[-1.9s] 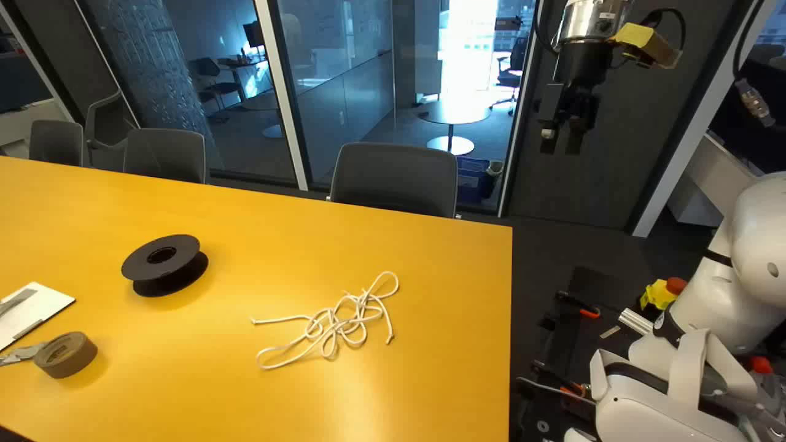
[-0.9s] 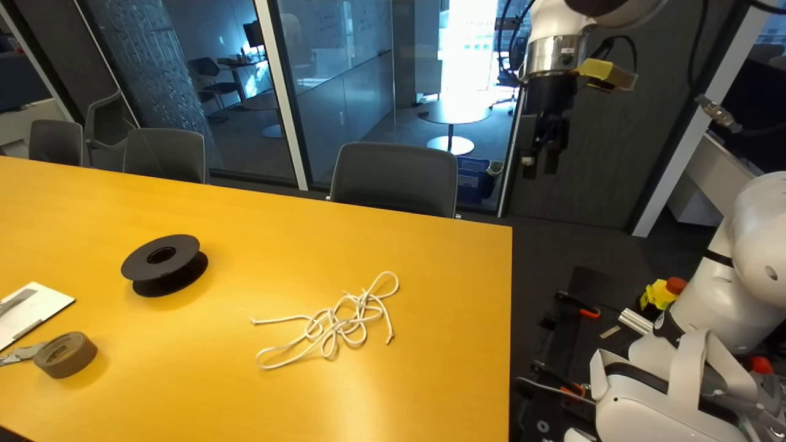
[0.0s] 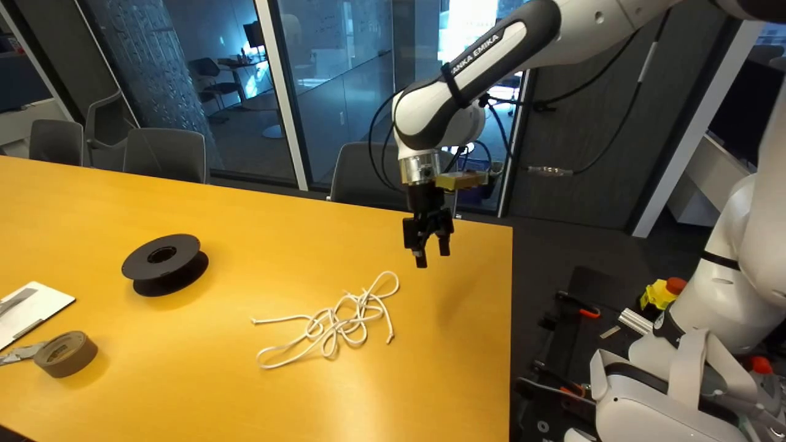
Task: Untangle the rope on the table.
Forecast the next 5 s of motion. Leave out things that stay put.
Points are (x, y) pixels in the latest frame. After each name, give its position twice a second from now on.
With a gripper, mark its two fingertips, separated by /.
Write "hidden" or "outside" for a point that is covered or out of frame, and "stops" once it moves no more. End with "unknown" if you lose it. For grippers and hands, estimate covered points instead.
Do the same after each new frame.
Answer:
white rope: (345, 322) (345, 322) (345, 322) (345, 322) (345, 322) (345, 322) (346, 322) (346, 322) (352, 314) (374, 287) (395, 260)
white rope: (328, 323) (328, 323) (328, 323) (328, 323) (328, 323) (328, 323) (328, 323) (329, 323) (333, 319) (350, 304) (366, 290)
gripper: (446, 255)/(425, 267) (406, 285)/(378, 293) (372, 300)/(340, 310) (360, 315)/(328, 331) (351, 298)/(319, 312) (362, 298)/(330, 315) (362, 301)/(331, 319) (361, 304)/(332, 320) (356, 311)/(345, 317) (361, 305)/(358, 307) (399, 250)/(398, 251)

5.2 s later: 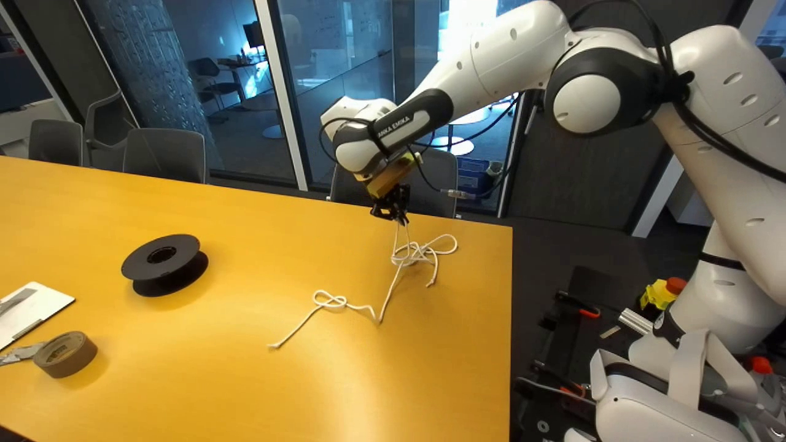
white rope: (404, 249) (408, 218) (411, 187) (408, 150) (410, 120) (419, 109) (432, 146) (442, 178) (440, 192) (438, 205) (438, 216)
white rope: (372, 284) (375, 276) (377, 270) (375, 270) (376, 269) (379, 268) stops
gripper: (407, 222)/(405, 224) (419, 161)/(416, 163) (419, 110)/(416, 111) (414, 69)/(411, 69) (421, 26)/(418, 25) outside (476, 26)/(473, 26) (480, 89)/(478, 89) (485, 117)/(483, 118) (478, 134)/(476, 135) (473, 129)/(471, 130)

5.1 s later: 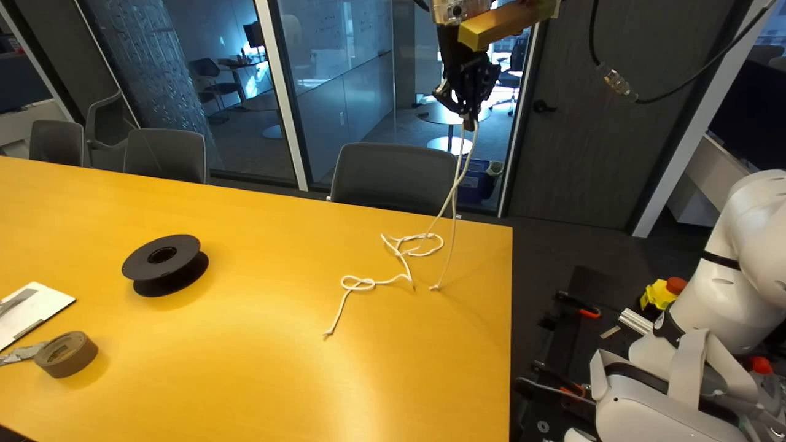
white rope: (438, 217) (449, 224) (453, 233) (456, 242) (459, 250) (458, 252) (457, 253) (455, 255) stops
gripper: (473, 127)/(471, 128) (485, 128)/(483, 129) (501, 154)/(500, 154) (506, 182)/(504, 182) (495, 205)/(493, 205) (481, 210)/(480, 210) (486, 213)/(474, 213) (471, 213)/(446, 215) (449, 220)/(425, 227) (460, 195)/(437, 204) (443, 202)/(421, 212)

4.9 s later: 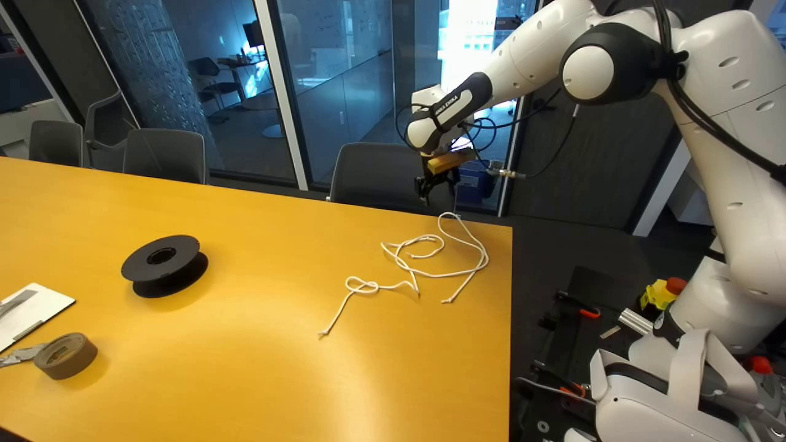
white rope: (450, 255) (450, 255) (450, 255) (450, 255) (450, 255) (450, 255) (450, 255) (447, 255) (444, 255) (440, 256) (429, 259)
white rope: (383, 271) (383, 271) (383, 271) (383, 271) (383, 271) (382, 271) (382, 271) (374, 263) (366, 253) (358, 237) (353, 194)
gripper: (452, 196)/(430, 206) (424, 217)/(403, 229) (405, 238)/(385, 251) (392, 249)/(373, 262) (390, 247)/(371, 260) (389, 247)/(373, 258) (385, 254)/(380, 257) (384, 255)/(383, 256) (377, 231)/(376, 231) (354, 160)/(353, 160) (336, 82)/(335, 82)

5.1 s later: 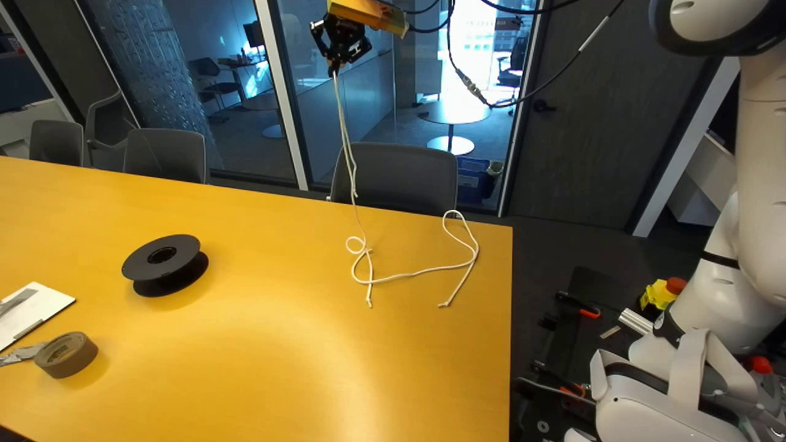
white rope: (352, 188) (343, 163) (335, 124) (330, 137) (315, 207) (326, 233) (337, 259) (356, 271) (380, 288) (396, 305) (407, 311)
gripper: (334, 75)/(332, 75) (317, 35)/(315, 34) outside (299, 3)/(297, 2) (285, 95)/(283, 94) (307, 159)/(305, 158) (332, 197)/(330, 197) (355, 195)/(353, 195) (400, 217)/(398, 217) (436, 241)/(435, 242) (462, 267)/(460, 267)

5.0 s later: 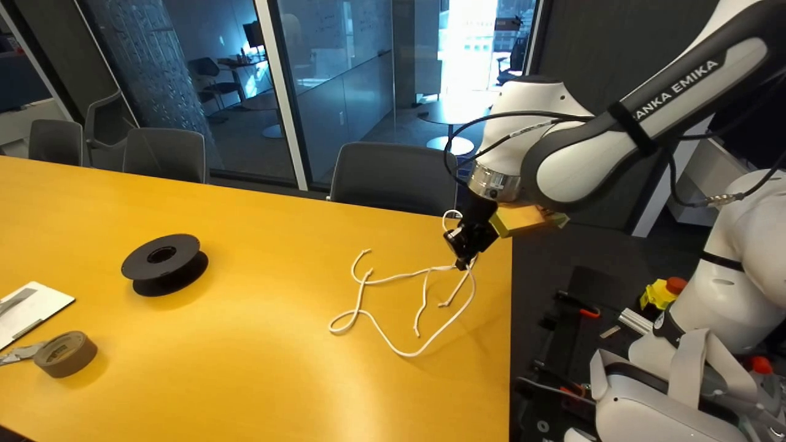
gripper: (462, 267)/(460, 267) (481, 285)/(480, 285) (484, 318)/(482, 318) (468, 337)/(467, 338) (448, 322)/(447, 323) (460, 321)/(459, 322) (469, 331)/(468, 332) (469, 327)/(468, 327) (473, 323)/(464, 327) (478, 315)/(455, 322) (472, 306)/(448, 314)

